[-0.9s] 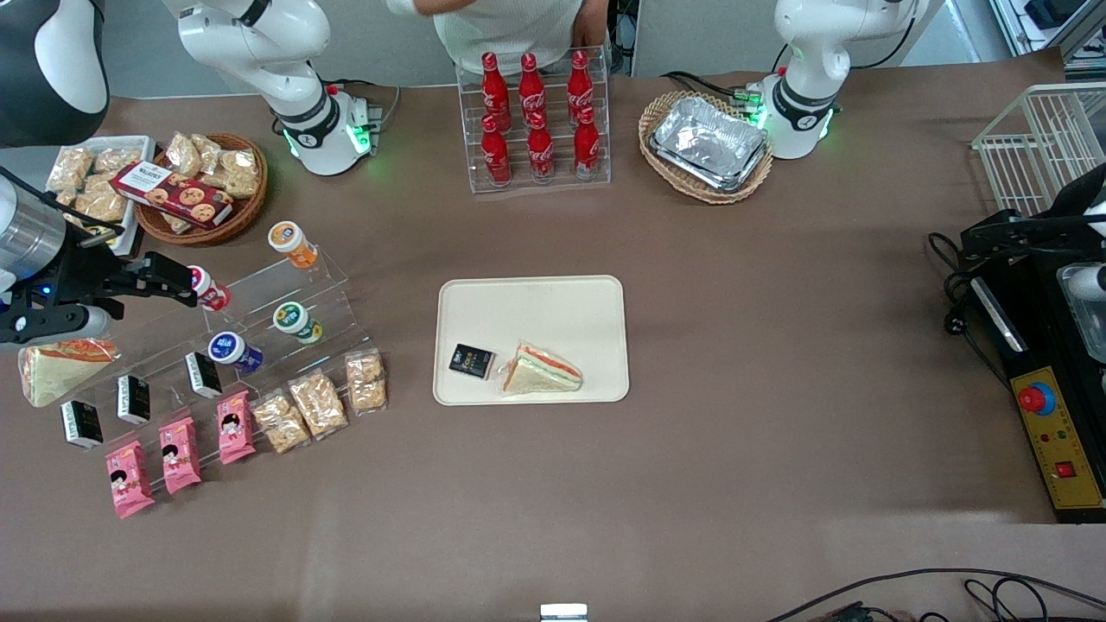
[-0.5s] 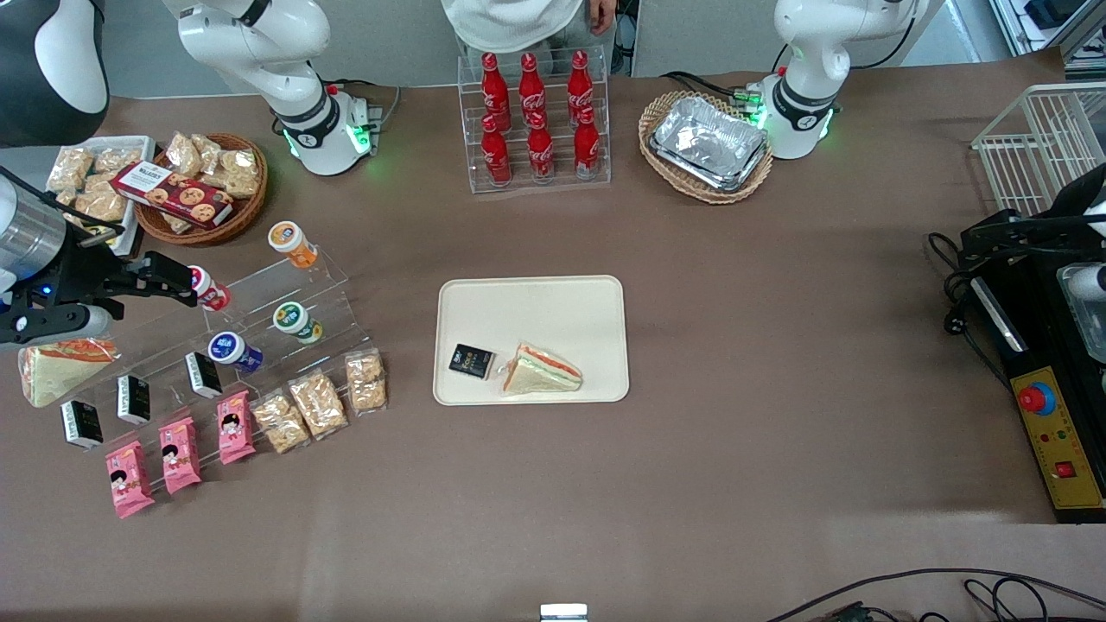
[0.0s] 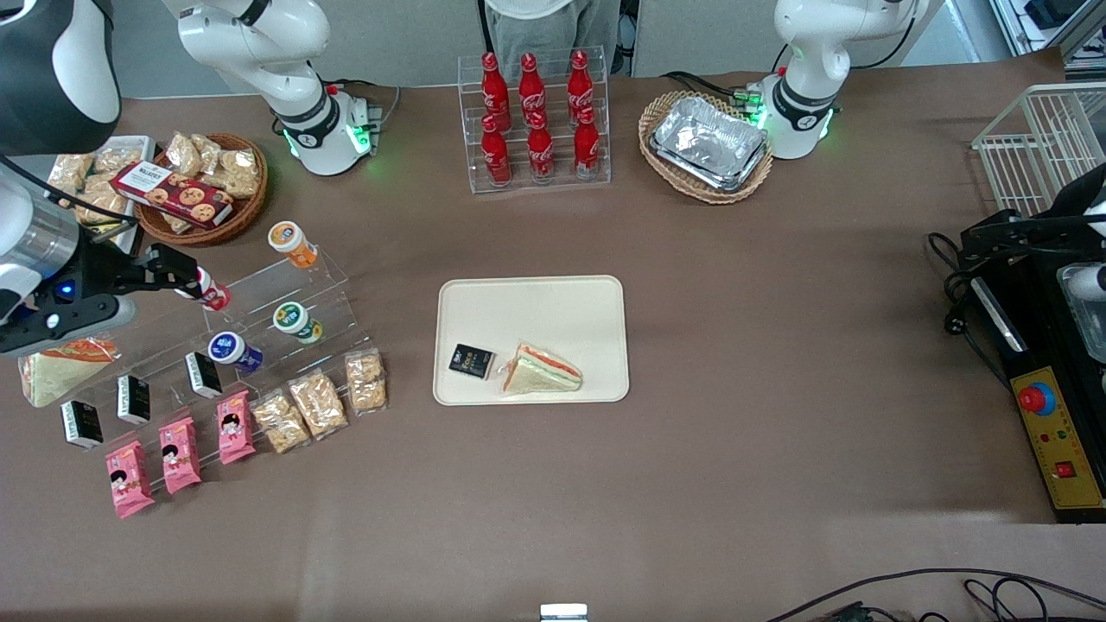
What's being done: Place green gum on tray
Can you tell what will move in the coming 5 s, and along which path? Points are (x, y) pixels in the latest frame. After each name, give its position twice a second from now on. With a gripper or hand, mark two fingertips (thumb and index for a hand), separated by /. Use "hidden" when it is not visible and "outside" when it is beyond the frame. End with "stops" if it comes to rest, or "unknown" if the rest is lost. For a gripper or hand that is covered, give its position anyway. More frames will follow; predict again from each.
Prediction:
human hand on the left: outside outside outside outside (499, 10)/(503, 28) outside (458, 9)/(449, 14) (466, 28)/(457, 38) (501, 40)/(495, 54) outside outside
gripper: (132, 314)/(198, 292) (189, 303)/(247, 281) (246, 312)/(297, 294) (270, 316)/(318, 300) (277, 321)/(323, 307) (277, 321)/(323, 307) (241, 292)/(292, 275) (192, 258)/(251, 238) (217, 297)/(274, 279) (261, 324)/(311, 309) (276, 324)/(323, 310)

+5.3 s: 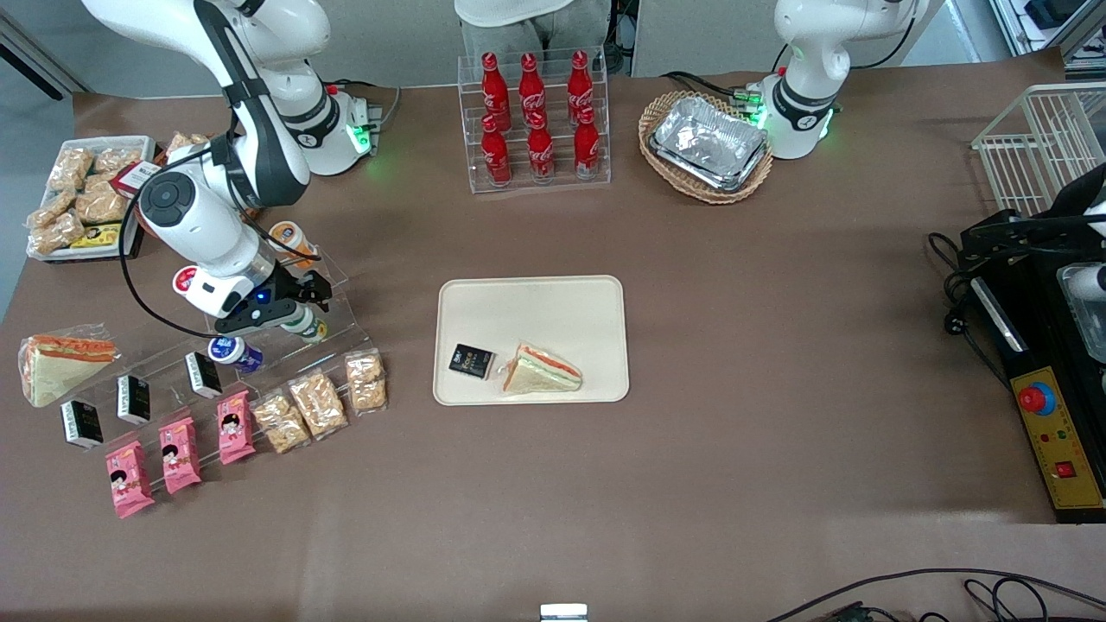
green-lidded gum bottle: (302, 321) (305, 321) (284, 296) (263, 271) (306, 249) (406, 270) (447, 288) (470, 299) stops
gripper: (278, 322)/(324, 309) (290, 322)/(319, 313) (281, 320)/(311, 311) (236, 272)/(271, 262) (277, 239)/(315, 233) (393, 251)/(429, 253) (454, 281)/(482, 287) (457, 292)/(483, 297) (454, 296)/(486, 302) (449, 295)/(489, 304) (429, 258)/(478, 268)

